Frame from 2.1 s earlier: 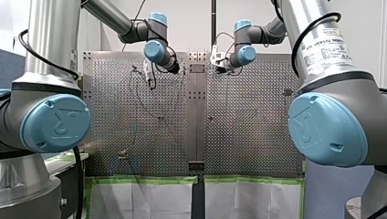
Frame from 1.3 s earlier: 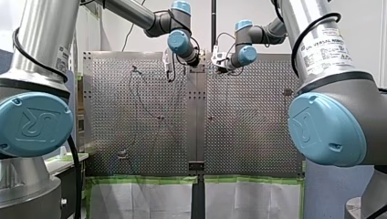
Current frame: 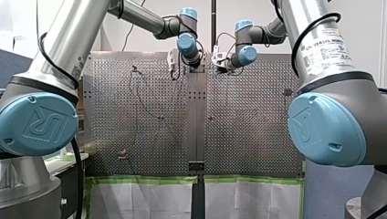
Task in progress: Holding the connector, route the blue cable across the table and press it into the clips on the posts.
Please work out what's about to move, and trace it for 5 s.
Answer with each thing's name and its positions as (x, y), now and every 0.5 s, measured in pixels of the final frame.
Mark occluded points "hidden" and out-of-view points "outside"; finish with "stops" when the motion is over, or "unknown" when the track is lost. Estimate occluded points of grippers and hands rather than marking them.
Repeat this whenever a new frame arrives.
robot's left gripper: (197, 62) (198, 68) (199, 71) (197, 71) (194, 75) (191, 68) (193, 79) (193, 95) (190, 109) (187, 116) (187, 113)
robot's right gripper: (219, 69) (219, 69) (220, 69) (220, 70) (218, 73) (218, 82) stops

